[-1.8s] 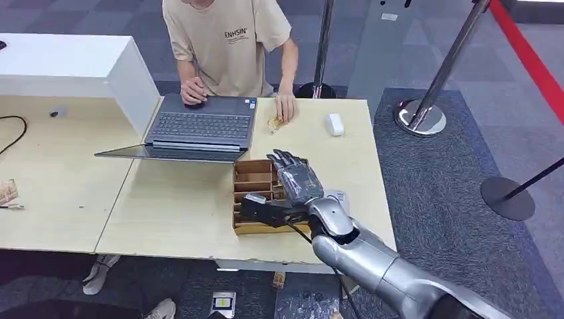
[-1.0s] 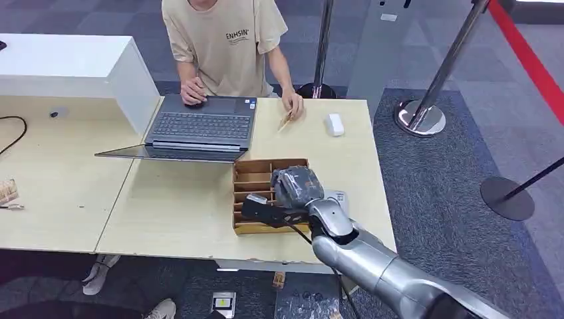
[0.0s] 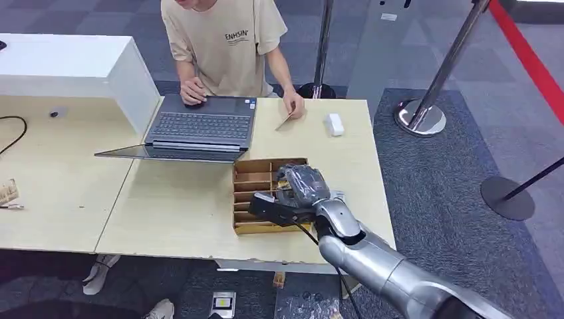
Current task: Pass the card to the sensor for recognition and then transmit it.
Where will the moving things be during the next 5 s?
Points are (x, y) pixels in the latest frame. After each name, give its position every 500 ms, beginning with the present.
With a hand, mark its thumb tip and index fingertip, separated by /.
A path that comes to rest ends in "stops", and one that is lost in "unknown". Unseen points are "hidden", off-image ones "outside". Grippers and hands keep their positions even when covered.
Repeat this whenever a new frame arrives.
patterned wooden card: (285, 121) (284, 122) (287, 117) (284, 122) (283, 125) (282, 127) (281, 128) (279, 129) (277, 130) hidden hidden
robot hand: (282, 192)/(279, 174) (285, 193)/(275, 156) (285, 193)/(274, 159) (282, 195)/(278, 181) (281, 196)/(278, 186) (281, 198)/(278, 188) (279, 188)/(276, 179) (276, 176)/(273, 166) (273, 164)/(270, 154) (276, 127)/(270, 116) (283, 124)/(272, 99)
human hand on the right: (289, 111)/(293, 117) (288, 112)/(293, 117) (287, 111)/(293, 116) (285, 113)/(292, 120) (278, 117)/(286, 124) (277, 120)/(281, 127) (274, 120)/(279, 127) (271, 119)/(277, 127) (268, 117)/(274, 126) (272, 115)/(278, 124) (277, 114)/(283, 124)

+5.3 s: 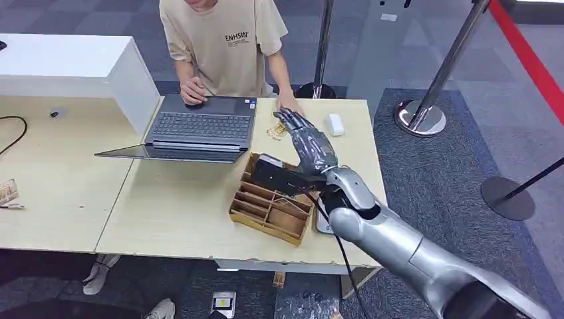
robot hand: (289, 159)/(274, 114) (289, 172)/(278, 138) (289, 184)/(282, 162) (289, 197)/(285, 187) (291, 197)/(287, 186) (294, 196)/(289, 186) (296, 196)/(291, 185) (300, 196)/(295, 178) (304, 196)/(300, 171) stops
human hand on the right: (278, 115)/(285, 125) (278, 115)/(286, 126) (278, 116)/(286, 127) (278, 117)/(286, 128) (278, 117)/(286, 128) (278, 117)/(286, 128) (279, 117)/(286, 129) (279, 140)/(287, 153) (279, 163)/(288, 177) (275, 176)/(286, 191) (256, 151)/(269, 167)

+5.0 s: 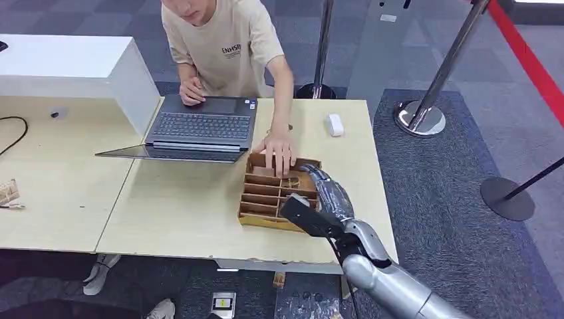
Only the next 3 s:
thin wooden card: (298, 197) (298, 197) (298, 196) (299, 195) (299, 194) (286, 154) (289, 97)
robot hand: (308, 196)/(300, 167) (302, 204)/(290, 184) (302, 202)/(292, 185) (301, 199)/(295, 186) (300, 198)/(298, 189) (290, 154)/(287, 143) (290, 101)/(286, 86)
human hand on the right: (256, 151)/(269, 167) (275, 122)/(284, 135) (276, 120)/(284, 133) (277, 118)/(284, 131) (277, 118)/(284, 131) (276, 117)/(284, 131) (276, 117)/(280, 127)

